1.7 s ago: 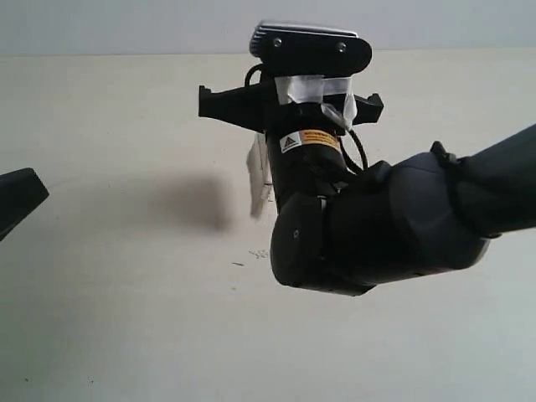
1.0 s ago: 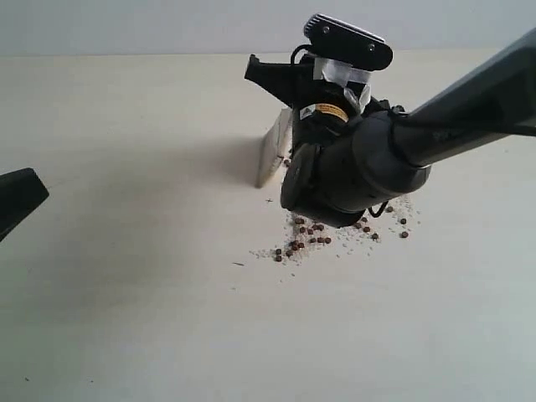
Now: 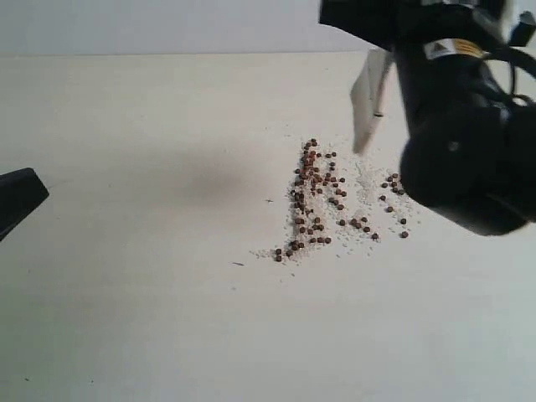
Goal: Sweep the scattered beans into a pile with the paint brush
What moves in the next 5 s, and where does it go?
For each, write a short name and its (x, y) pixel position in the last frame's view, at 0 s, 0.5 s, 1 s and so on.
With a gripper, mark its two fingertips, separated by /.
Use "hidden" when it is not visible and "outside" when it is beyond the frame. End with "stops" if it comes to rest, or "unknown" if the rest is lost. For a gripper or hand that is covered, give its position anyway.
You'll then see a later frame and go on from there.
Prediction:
wide paint brush: (378, 80) (432, 151) (441, 192) (387, 183) (386, 162) (500, 112) (421, 129) (377, 124) (370, 120) (382, 108) (301, 161)
brown beans and white grains: (332, 203) (332, 203) (331, 203) (326, 203) (324, 203) stops
right gripper: (399, 8)/(415, 11) (436, 87)/(452, 88) (439, 130)/(455, 131) (400, 106)/(415, 107) (406, 85)/(421, 88) (517, 38)/(531, 39) (422, 64)/(436, 64) (388, 52)/(403, 53) (388, 50)/(404, 53) (417, 21)/(434, 27) (340, 74)/(357, 81)

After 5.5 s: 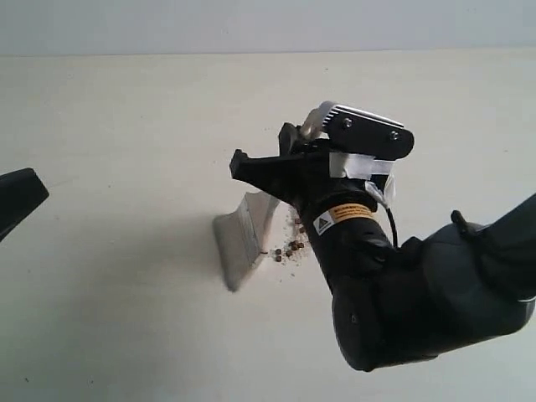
wide paint brush: (260, 214) (317, 212) (310, 178) (314, 133) (305, 149) (309, 150) (371, 141) (401, 146) (386, 160) (370, 173) (382, 128)
brown beans and white grains: (321, 203) (329, 203) (329, 203) (329, 203) (330, 203) (332, 203) (332, 203) (331, 203) (328, 203) stops
right gripper: (286, 136)/(301, 141) (318, 153)/(333, 153) (313, 113)/(330, 113) (342, 57)/(359, 62) (331, 72)/(346, 77) (323, 70)/(338, 72) (389, 54)/(406, 56) (421, 56)/(438, 58) (397, 72)/(414, 73) (374, 87)/(389, 87) (391, 48)/(407, 48)

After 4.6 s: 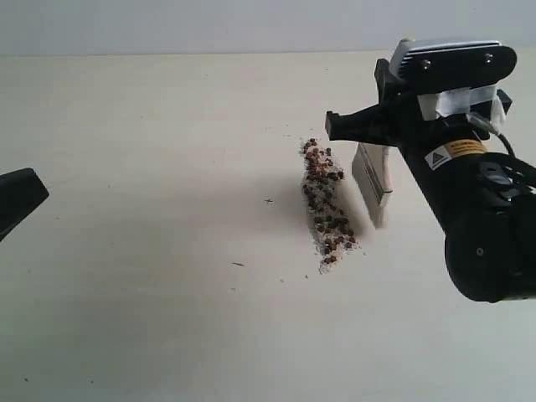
wide paint brush: (378, 159) (384, 120) (353, 133) (369, 127) (385, 122) (401, 133) (416, 169) (431, 206) (445, 223) (456, 210) (467, 197)
right gripper: (381, 75)/(398, 75) (394, 41)/(410, 41) (350, 63)/(364, 63) (367, 50)/(382, 49) (384, 37)/(400, 36) (396, 43)/(413, 40) (402, 78)/(419, 70) (408, 113)/(425, 100) (412, 135)/(428, 119) (411, 137)/(426, 120) (410, 139)/(423, 121)

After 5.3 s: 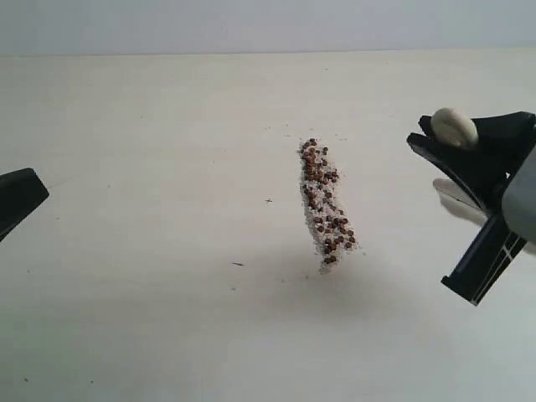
wide paint brush: (473, 189) (495, 162) (517, 135) (519, 117) (442, 135) (420, 180) (416, 201) (415, 212) (399, 221) (375, 224) (351, 227)
right gripper: (410, 141)/(422, 122) (443, 116)/(456, 100) (477, 90)/(489, 77) (489, 71)/(501, 58) (413, 76)/(425, 55) (381, 140)/(387, 118) (373, 171)/(376, 150) (373, 170)/(377, 149) (357, 171)/(361, 151) (331, 174)/(334, 155) (305, 177)/(307, 159)

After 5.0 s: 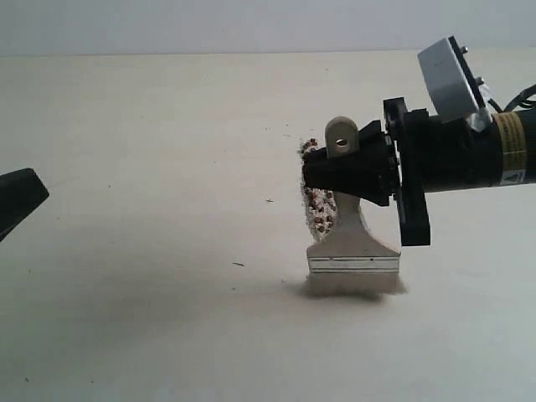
wide paint brush: (351, 227) (340, 203) (330, 180) (326, 156) (327, 107) (324, 56) (323, 72) (325, 91) (328, 99) (329, 94) (323, 71)
brown beans and white grains: (325, 203) (324, 196) (323, 188) (322, 184) (322, 184) (322, 184) (322, 184) (322, 185) stops
right gripper: (305, 177)/(307, 159) (296, 153)/(297, 138) (287, 130)/(287, 116) (283, 104)/(283, 91) (288, 51)/(290, 43) (296, 3)/(297, 0) (297, 20)/(298, 13) (297, 32)/(298, 24) (298, 35)/(299, 27) (299, 32)/(299, 24) (289, 16)/(288, 7)

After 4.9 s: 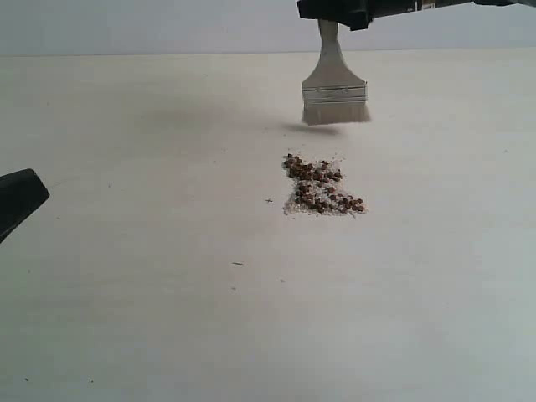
wide paint brush: (333, 67) (293, 86) (293, 96) (324, 99) (350, 79) (349, 93) (347, 115) (346, 118) (337, 89) (304, 83) (296, 109)
right gripper: (300, 12)/(299, 3) (254, 30)/(255, 20) (255, 30)/(254, 22) (289, 32)/(289, 23) (323, 16)/(323, 6) (322, 36)/(323, 26) (318, 62)/(319, 52) (318, 59)/(318, 49) (310, 29)/(311, 18) (273, 32)/(275, 19) (267, 59)/(268, 49)

